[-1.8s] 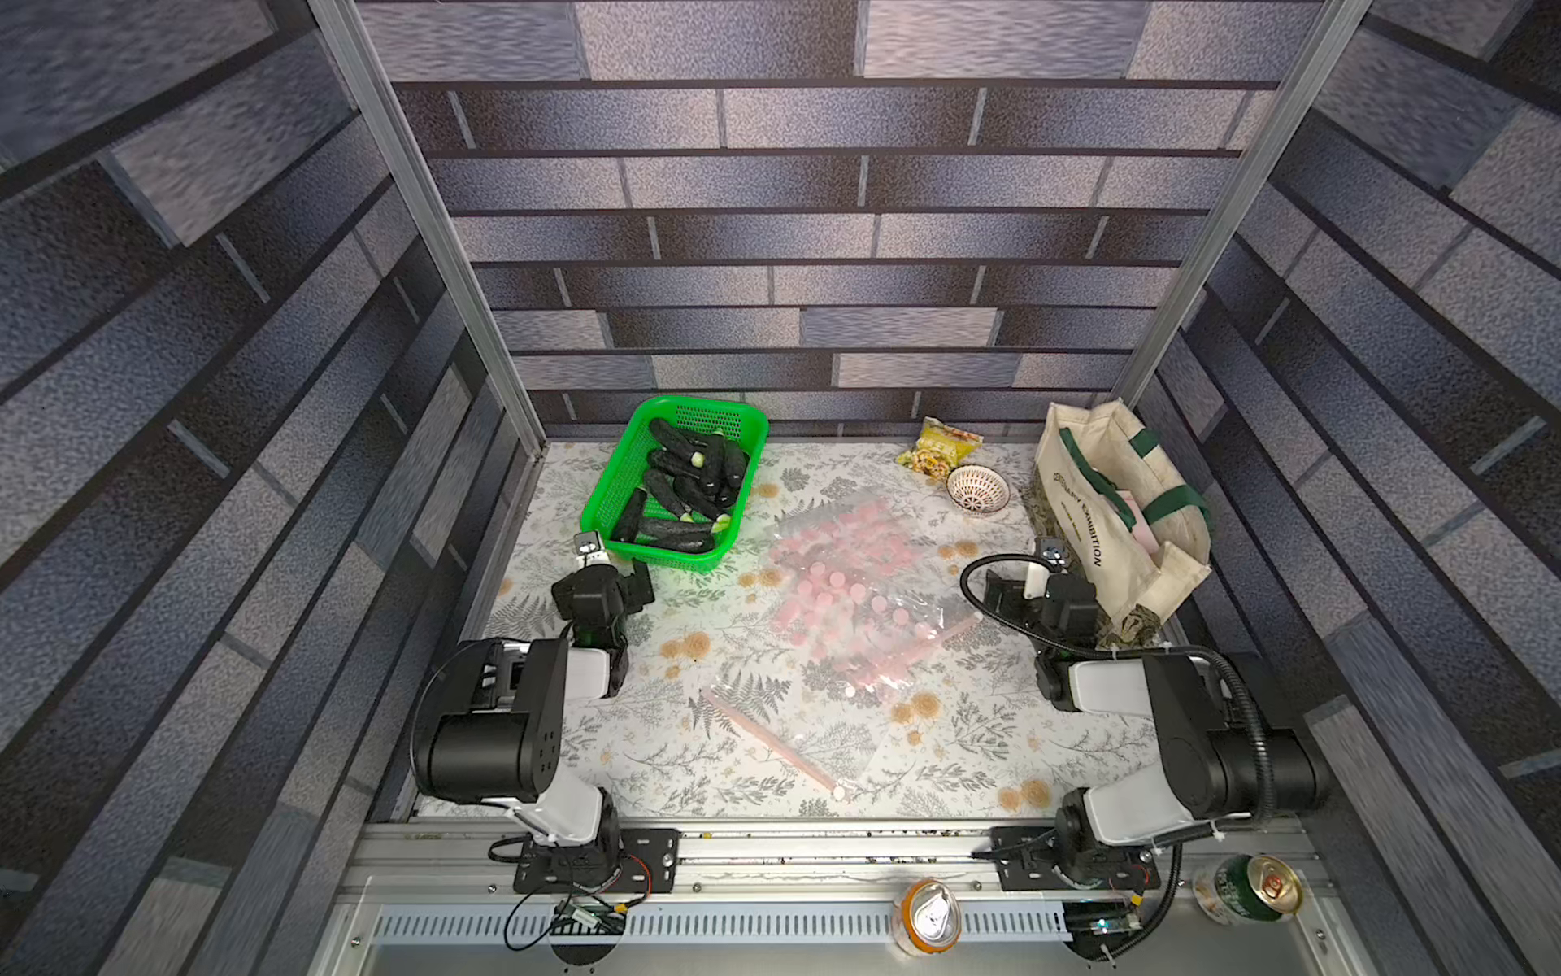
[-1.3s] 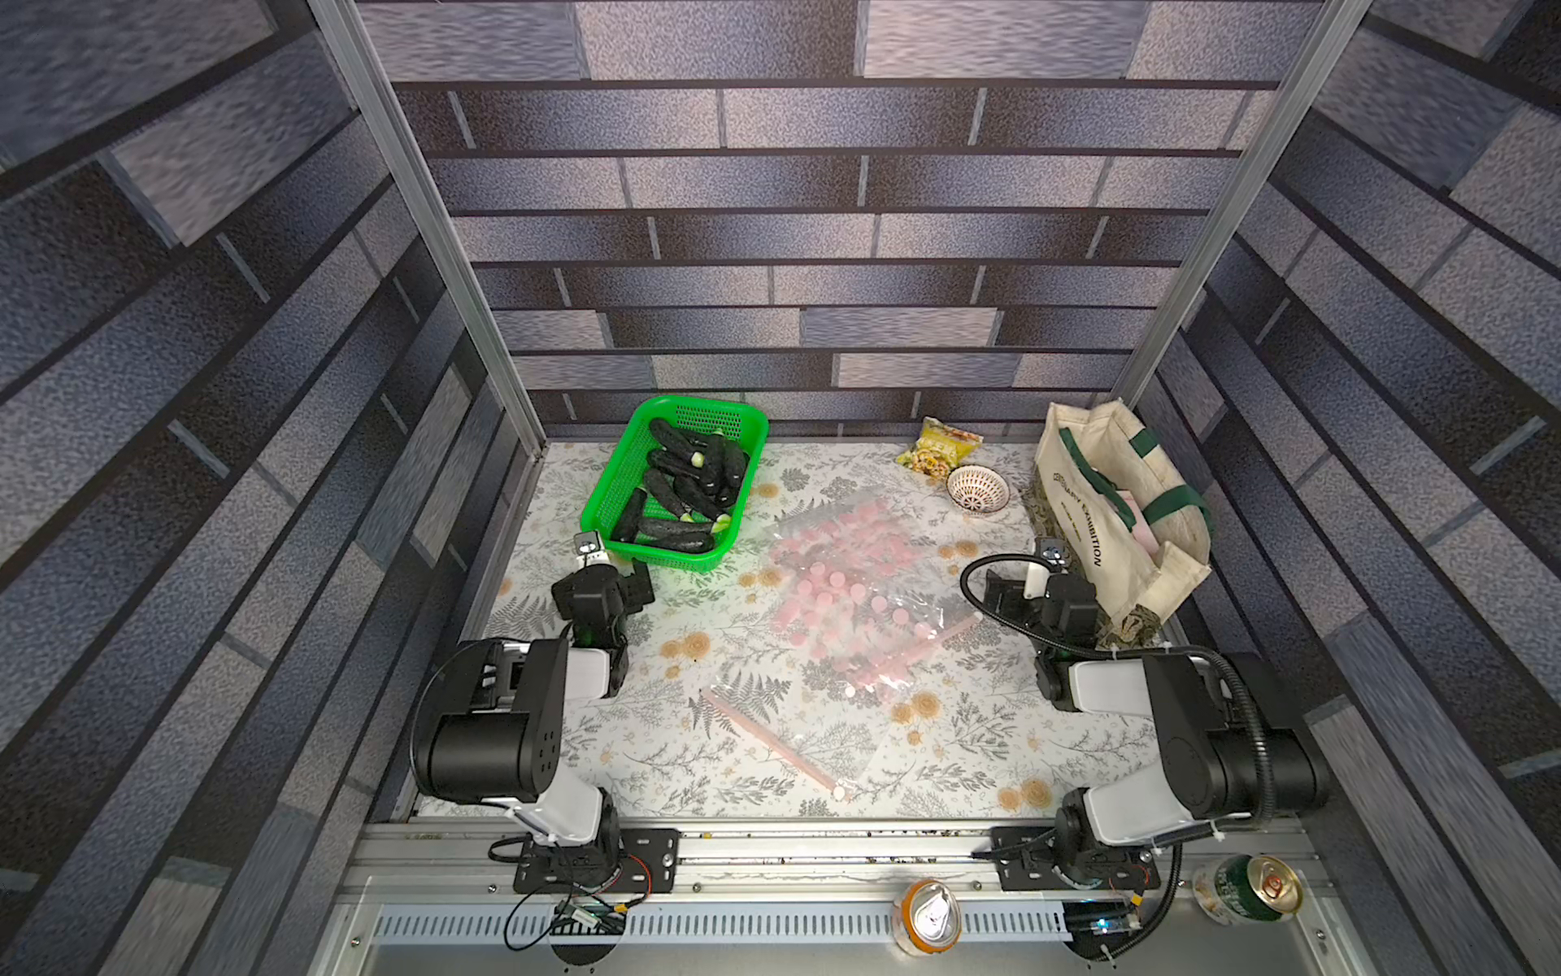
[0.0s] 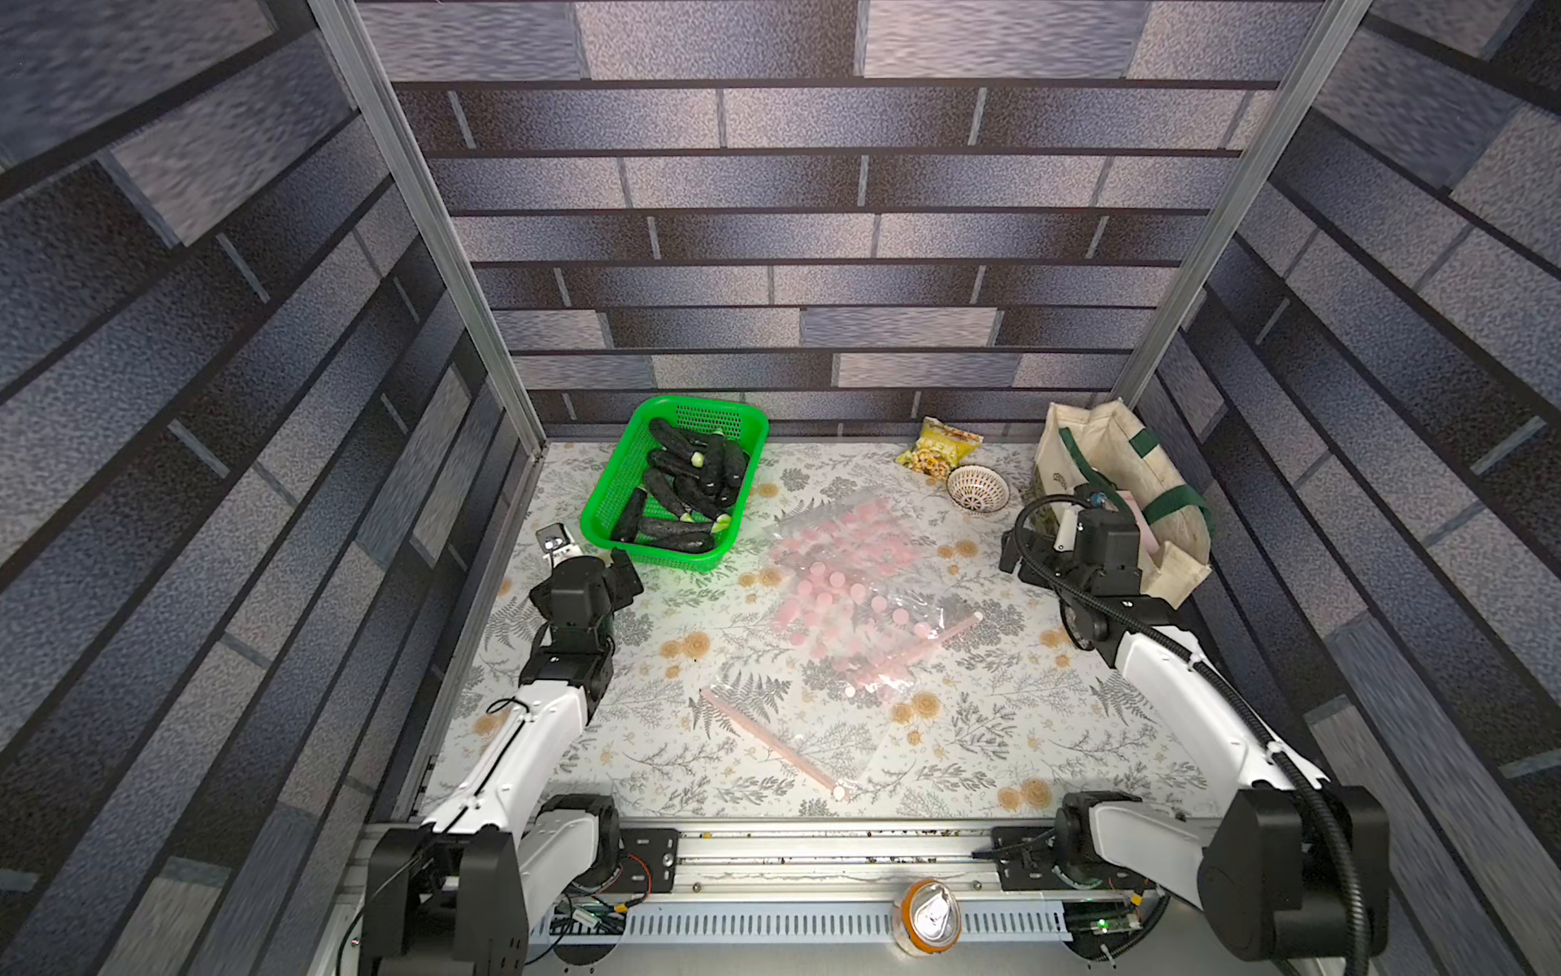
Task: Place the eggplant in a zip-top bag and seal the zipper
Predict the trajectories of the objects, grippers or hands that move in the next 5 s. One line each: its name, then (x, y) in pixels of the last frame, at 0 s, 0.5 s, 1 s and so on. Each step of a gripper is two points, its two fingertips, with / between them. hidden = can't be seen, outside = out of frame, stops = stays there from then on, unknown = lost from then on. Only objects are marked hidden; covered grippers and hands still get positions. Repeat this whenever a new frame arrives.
clear zip-top bag with pink zipper: (817, 676) (817, 676) (817, 676) (817, 676) (817, 673) (813, 666) (809, 663) (800, 664) (783, 643) (809, 578) (881, 571)
robot's left gripper: (559, 578)/(615, 553) (658, 625)/(703, 601) (628, 672)/(661, 631) (631, 683)/(664, 641) (637, 691)/(669, 649) (682, 708)/(711, 671) (711, 694)/(737, 665) (740, 679)/(746, 675) (705, 634)/(706, 633) (800, 539)/(802, 538) (929, 489)/(930, 489)
robot's right gripper: (1003, 537)/(1062, 552) (917, 648)/(956, 650) (777, 740)/(817, 714) (772, 757)/(801, 730) (783, 739)/(798, 725) (780, 716)/(781, 715) (766, 698)/(767, 697) (757, 687)/(758, 687) (814, 634)/(841, 633) (913, 598)/(941, 610) (1014, 596)/(1047, 613)

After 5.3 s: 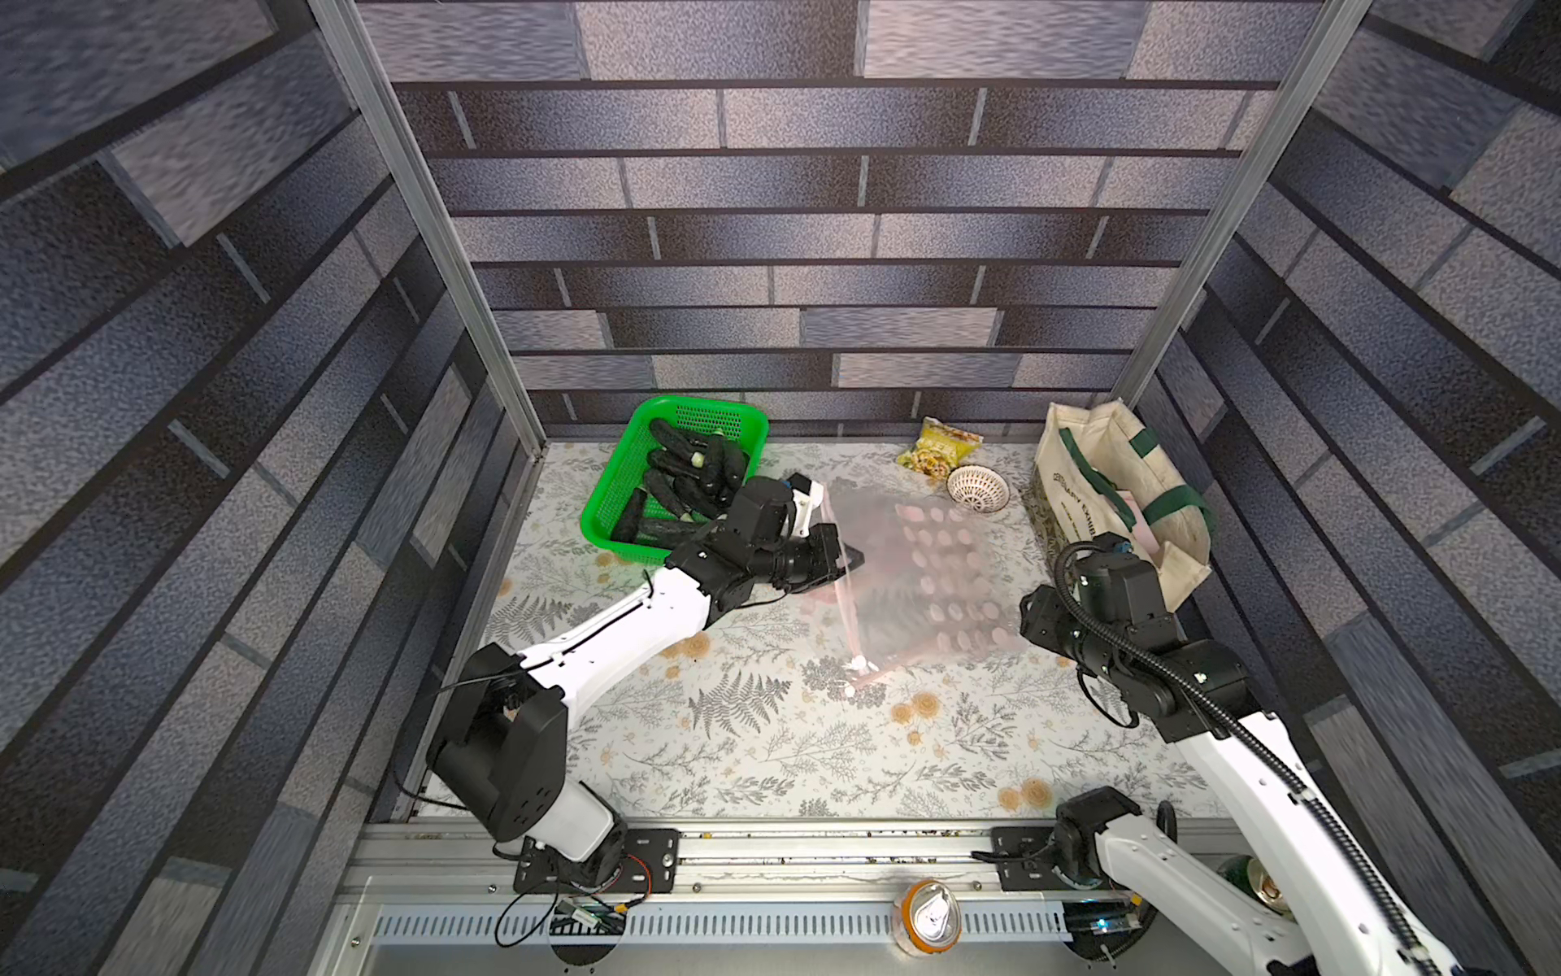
clear zip-top bag with pink zipper: (922, 578) (909, 607) (898, 632) (898, 630) (903, 628) (915, 637) (928, 650) stops
robot's left gripper: (864, 561)/(864, 560) (864, 596)/(865, 596) (866, 601)/(867, 600) (867, 600)/(868, 600) (864, 610)/(865, 609) (857, 618)/(858, 618) (873, 627)/(874, 626) (809, 646)/(837, 635) (696, 553)/(718, 541) (640, 537)/(654, 532) (665, 575)/(677, 571)
robot's right gripper: (1022, 601)/(1057, 614) (911, 635)/(942, 634) (853, 631)/(884, 625) (875, 619)/(902, 613) (871, 606)/(895, 602) (912, 586)/(915, 586) (943, 605)/(944, 605) (907, 634)/(908, 634) (895, 631)/(896, 631) stops

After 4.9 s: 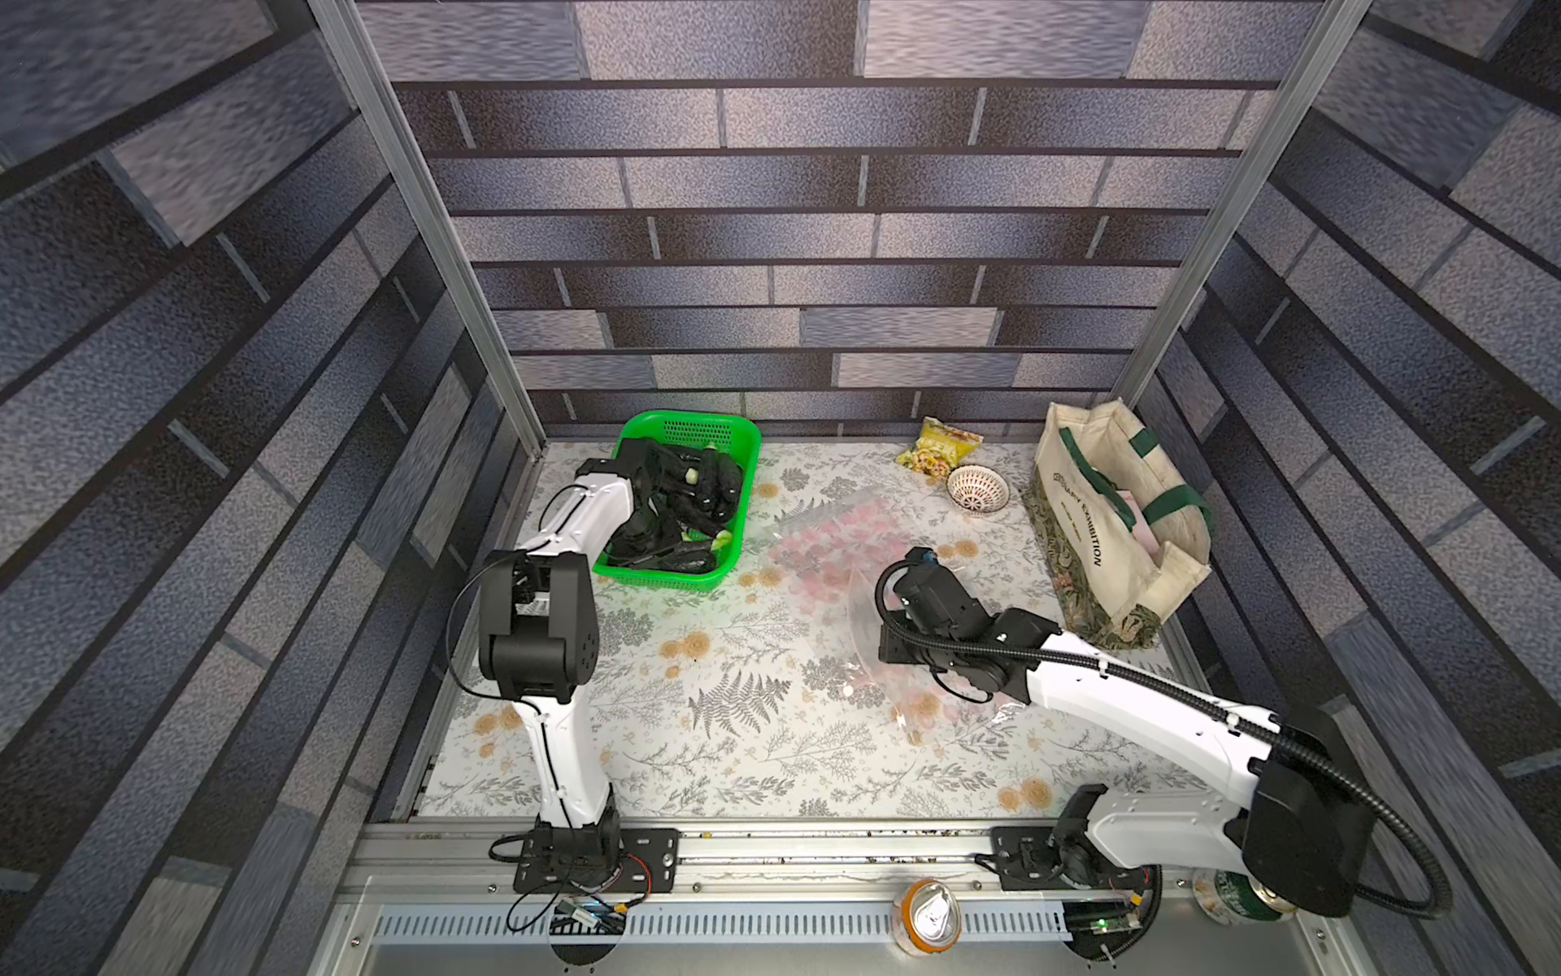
green plastic basket: (673, 498) (668, 534) stops
dark eggplant: (707, 481) (702, 512) (702, 512) (702, 512) (700, 512) (754, 515) (844, 529) (844, 581) (849, 590) (851, 578) (866, 583)
dark eggplant: (661, 515) (656, 556) stops
dark eggplant: (695, 520) (695, 559) stops
dark eggplant: (673, 559) (678, 600) stops
robot's left gripper: (659, 566)/(671, 561) (670, 583)/(692, 575) (676, 520)/(700, 510) (688, 512)/(714, 502) (690, 513)/(710, 507) (745, 517)/(767, 511) (840, 533)/(860, 529) (839, 585)/(861, 583) (844, 595)/(866, 591) (847, 584)/(870, 579) (854, 594)/(881, 589)
robot's right gripper: (886, 629)/(887, 629) (882, 630)/(883, 630) (881, 630)/(882, 630) (881, 630)/(882, 630) (881, 630)/(882, 630) (870, 622)/(871, 622) (865, 620)/(866, 620) (876, 607)/(877, 607) (878, 605)/(879, 605) stops

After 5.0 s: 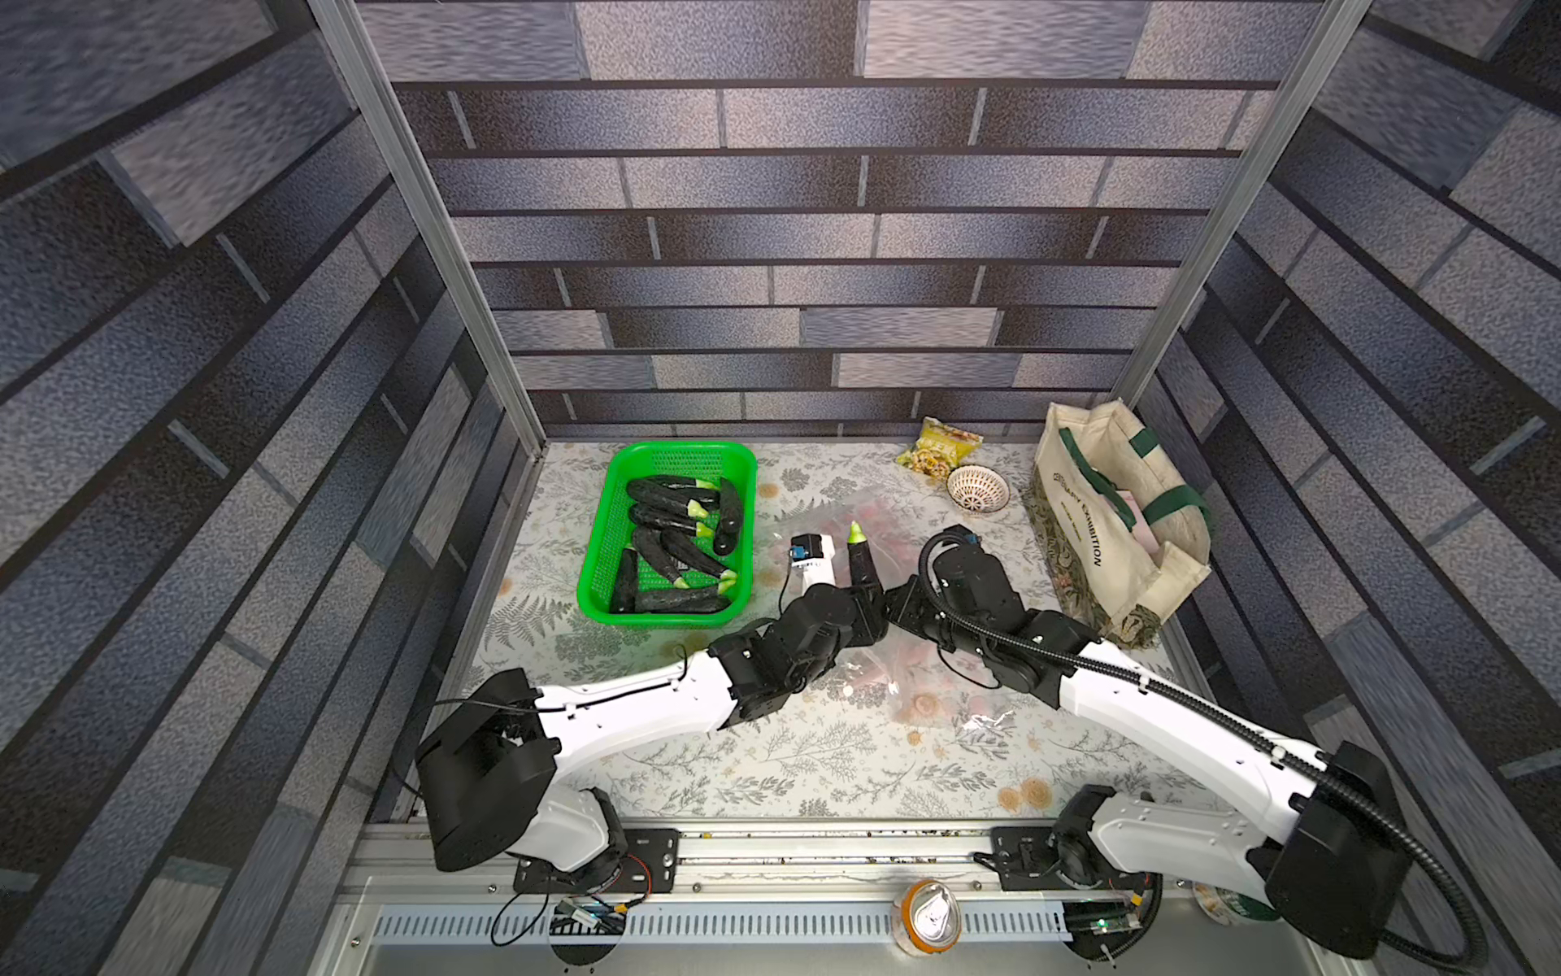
clear zip-top bag with pink zipper: (932, 647) (929, 639) (926, 637) (923, 635) (922, 633) (922, 631) (944, 613) (958, 607) (906, 635) (845, 619) (872, 610)
dark eggplant: (866, 583) (856, 583) (850, 585) (844, 587) (855, 604) (866, 620) (926, 617) (984, 621) (934, 658) (859, 650) (873, 638)
robot's left gripper: (854, 594)/(881, 589) (846, 591)/(865, 588) (848, 613)/(869, 610) (831, 600)/(854, 596) (840, 604)/(870, 599) (817, 605)/(850, 599) (855, 601)/(858, 600) (905, 561)/(907, 561) (796, 578)/(827, 569) (722, 569)/(753, 556) (795, 587)/(808, 584)
robot's right gripper: (885, 595)/(886, 595) (890, 593)/(891, 594) (884, 584)/(885, 584) (881, 596)/(882, 597) (874, 596)/(875, 596) (882, 598)/(883, 598) (894, 589)/(895, 589) (980, 552)/(982, 552) (924, 611)/(926, 611) (877, 592)/(878, 592) (879, 583)/(880, 583)

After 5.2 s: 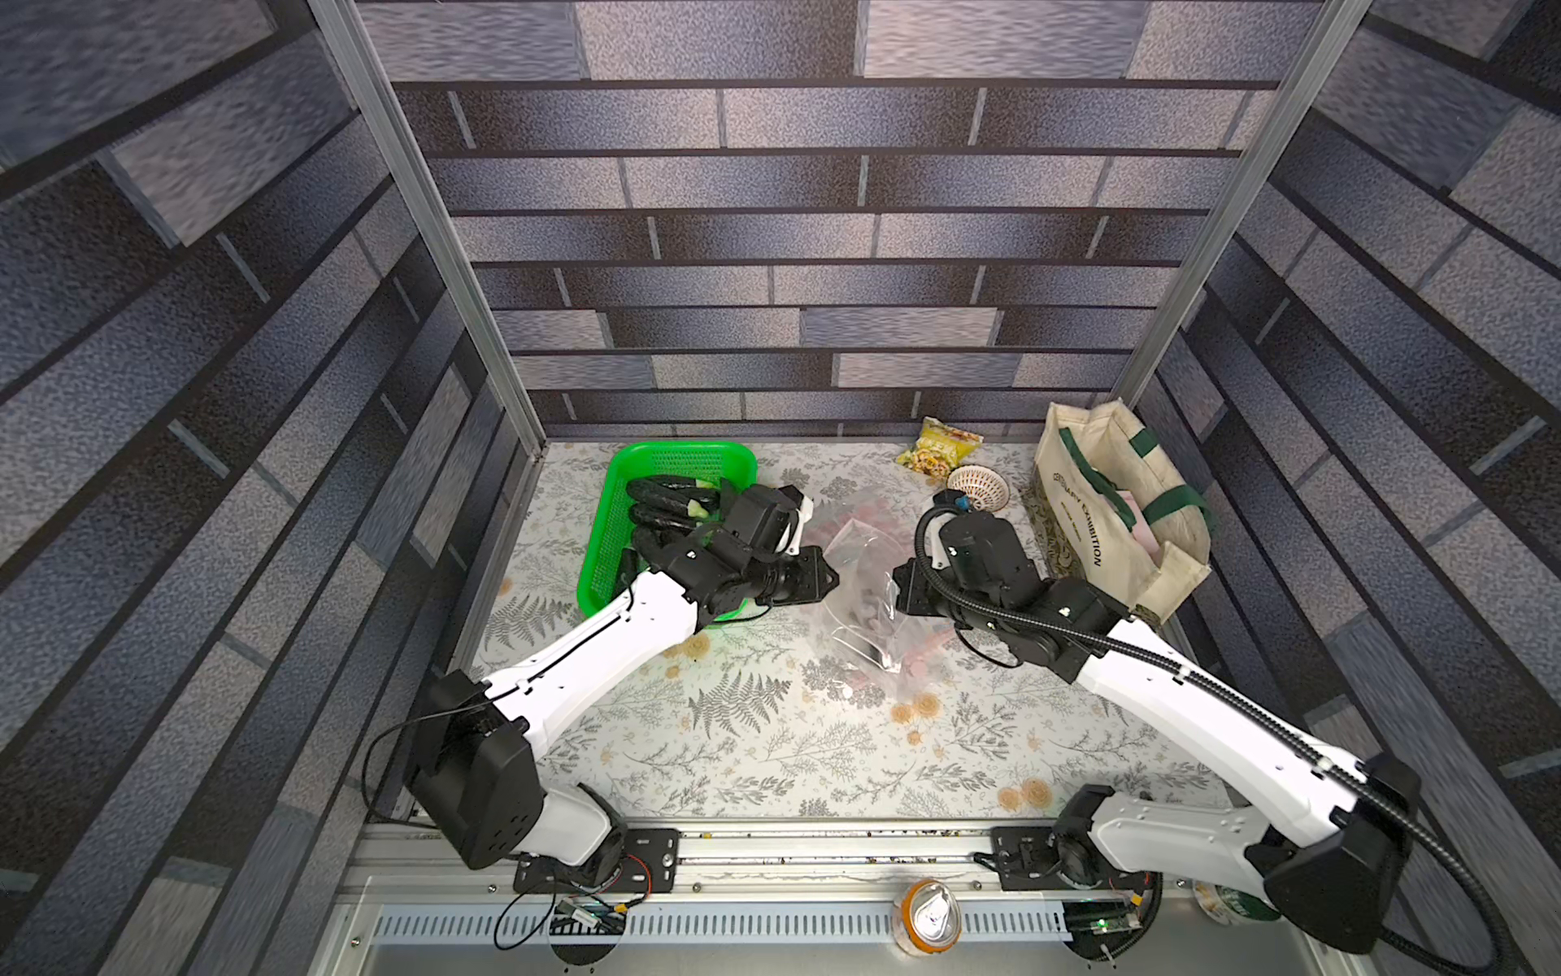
clear zip-top bag with pink zipper: (881, 608) (972, 634) (986, 671) (976, 673) (976, 673) (974, 673) (969, 671) (950, 664) (945, 664) (940, 659) (937, 654)
dark eggplant: (878, 634) (991, 643) (1025, 682) (1017, 683) (1017, 683) (1015, 684) (1008, 686) (987, 688) stops
dark eggplant: (656, 556) (656, 556) (656, 556) (656, 556) (657, 557) (663, 567) (675, 591) (819, 570) (869, 589) (898, 634) (915, 669)
robot's left gripper: (830, 583)/(840, 582) (903, 581)/(933, 576) (792, 572)/(830, 558) (625, 568)/(659, 550) (630, 551)/(656, 540) (638, 552)/(659, 544) (650, 499)/(674, 490) (807, 543)/(830, 540) (861, 560)/(886, 559) (854, 567)/(891, 563) (823, 586)/(858, 576)
robot's right gripper: (897, 571)/(898, 571) (968, 583)/(970, 583) (929, 615)/(930, 615) (923, 619)/(924, 619) (924, 619)/(925, 619) (923, 619)/(925, 619) (918, 618)/(919, 618) (907, 613)/(908, 613) (909, 600)/(910, 600) stops

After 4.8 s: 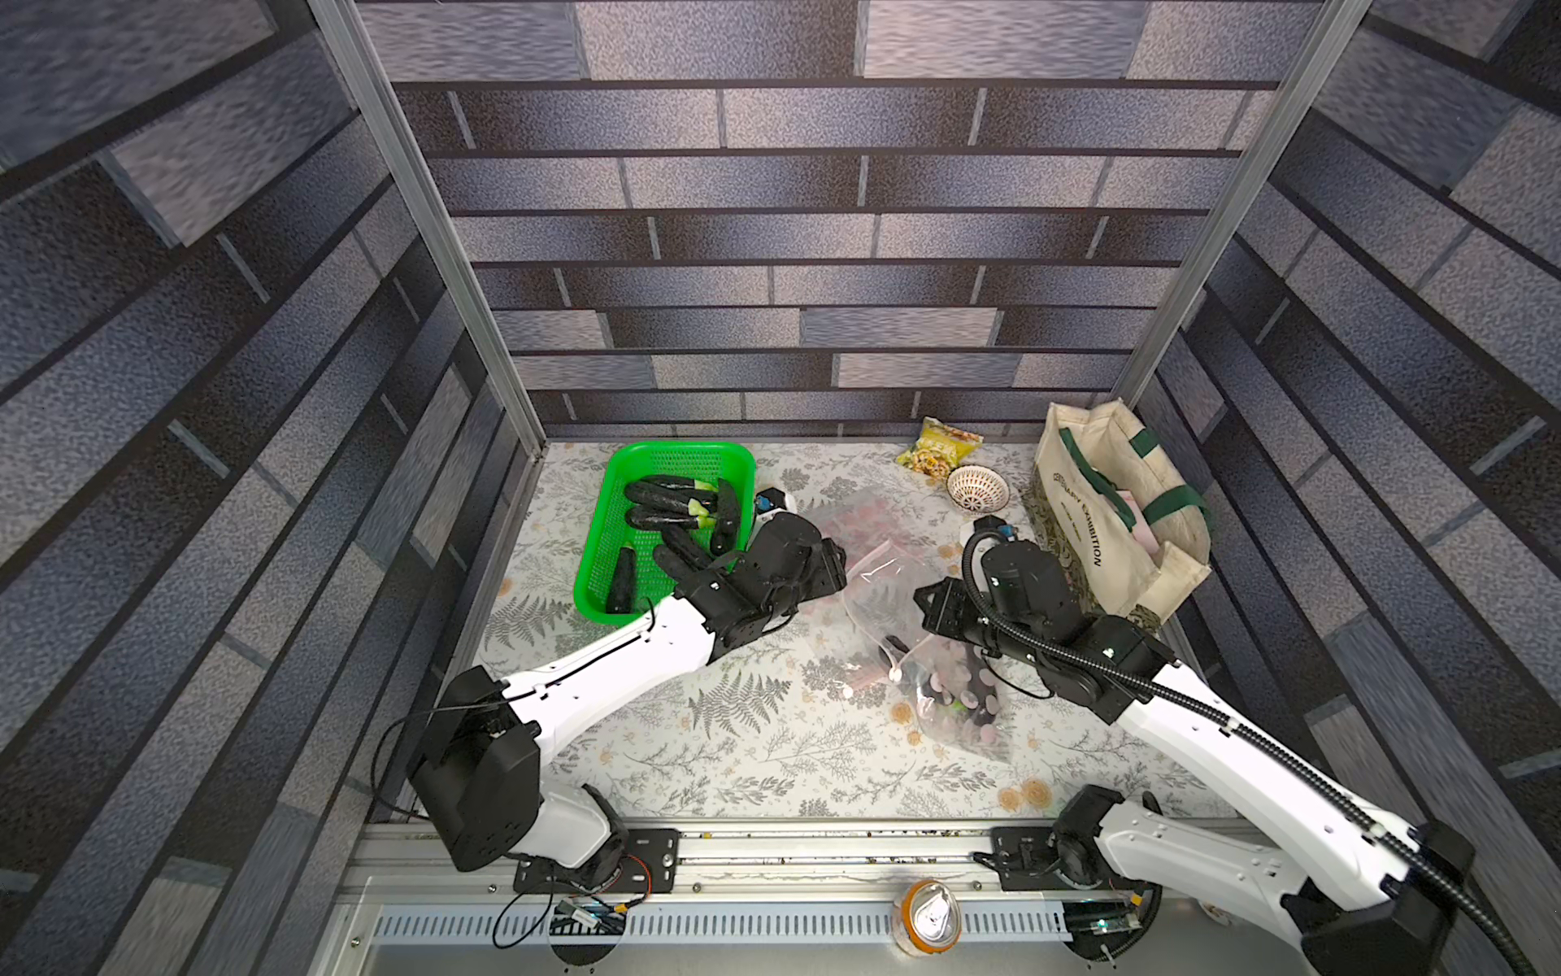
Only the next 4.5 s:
clear zip-top bag with pink zipper: (937, 654) (937, 654) (939, 615) (936, 624) (933, 633) (932, 637) stops
dark eggplant: (978, 691) (978, 691) (978, 647) (985, 650) (992, 653) (995, 654) (994, 654) (985, 657) (973, 661) (971, 661)
dark eggplant: (915, 669) (915, 671) (927, 634) (929, 645) (931, 655) (932, 659) (931, 658) (923, 657) stops
dark eggplant: (690, 571) (690, 571) (690, 571) (690, 572) (690, 573) (688, 572) (691, 563) (755, 560) (851, 587) (888, 621)
robot's left gripper: (809, 568)/(845, 557) (847, 606)/(862, 602) (858, 583)/(875, 579) (714, 544)/(749, 527) (642, 578)/(674, 560) (651, 566)/(680, 549) (658, 565)/(676, 555) (750, 503)/(770, 498) (841, 537)/(863, 535) (840, 554)/(877, 551)
robot's right gripper: (917, 592)/(918, 593) (919, 593)/(919, 593) (948, 563)/(949, 563) (920, 590)/(921, 590) (917, 594)/(919, 594) (917, 594)/(918, 595) (914, 596)/(916, 596) (907, 590)/(908, 590) stops

